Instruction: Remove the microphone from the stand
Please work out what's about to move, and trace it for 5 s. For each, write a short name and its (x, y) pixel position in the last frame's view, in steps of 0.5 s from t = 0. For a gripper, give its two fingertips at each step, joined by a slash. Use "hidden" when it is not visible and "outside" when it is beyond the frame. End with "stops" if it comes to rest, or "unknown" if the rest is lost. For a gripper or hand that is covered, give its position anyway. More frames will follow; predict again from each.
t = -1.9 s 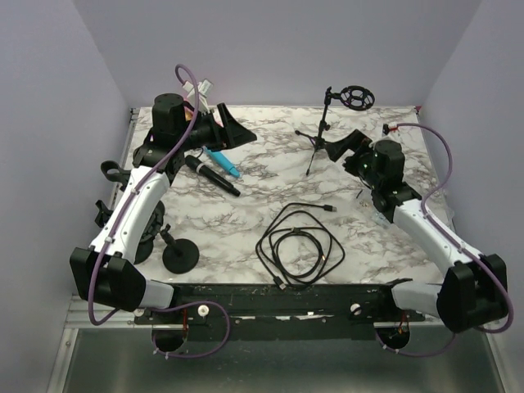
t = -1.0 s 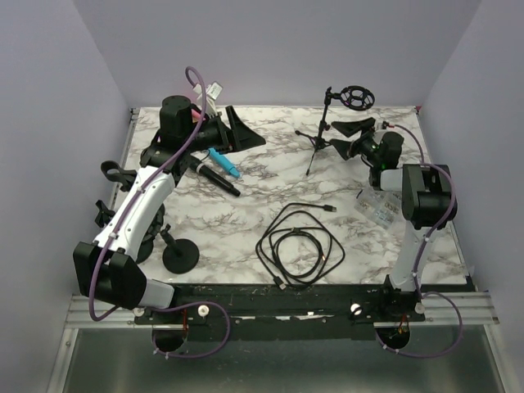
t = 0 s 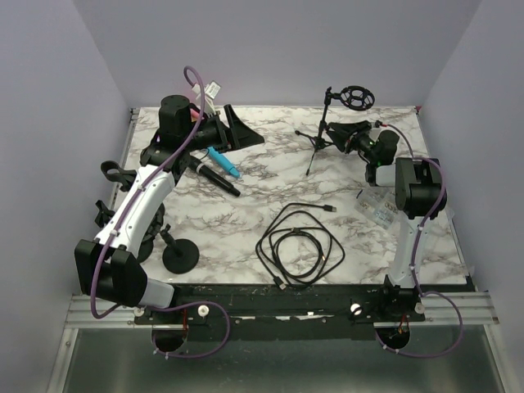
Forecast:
robot's right gripper: (330, 125)/(327, 132) (328, 125)/(326, 129) (327, 128)/(326, 129) (326, 127)/(326, 128) (325, 126)/(326, 127) (317, 125)/(319, 125) (317, 126)/(319, 126) (306, 146)/(319, 153) (318, 130)/(323, 143) (317, 125)/(317, 136) (317, 124)/(318, 130)

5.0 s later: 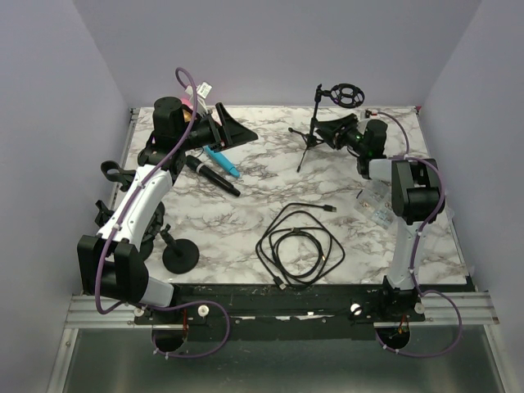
black tripod microphone stand with shock mount: (327, 124) (326, 121) (324, 113) stops
robot's right gripper: (317, 124)/(318, 130) (319, 126)/(319, 127) (319, 138)/(322, 140) (318, 122)/(317, 134) (322, 107)/(316, 120) (321, 106)/(316, 115) (318, 110)/(317, 113) (318, 109)/(315, 117) (316, 110)/(315, 114) stops

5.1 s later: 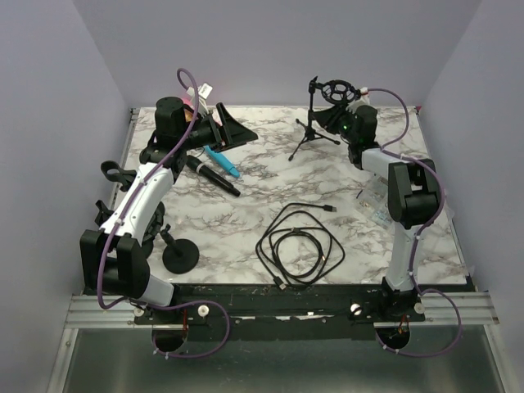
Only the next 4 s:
black tripod microphone stand with shock mount: (323, 115) (324, 120) (324, 124) (323, 129) stops
robot's left gripper: (246, 140)/(256, 134) (246, 140)/(256, 135) (246, 139)/(256, 134) (247, 139)/(257, 134) (250, 141)/(260, 136) (254, 148)/(266, 145) (254, 141)/(269, 150) (191, 162)/(216, 183) (148, 183)/(179, 197)
robot's right gripper: (315, 114)/(319, 116) (315, 120)/(320, 130) (317, 121)/(317, 135) (318, 138)/(322, 151) (319, 144)/(331, 154) (318, 166)/(335, 171) (343, 188)/(364, 191) (358, 191)/(380, 193) (376, 183)/(401, 185)

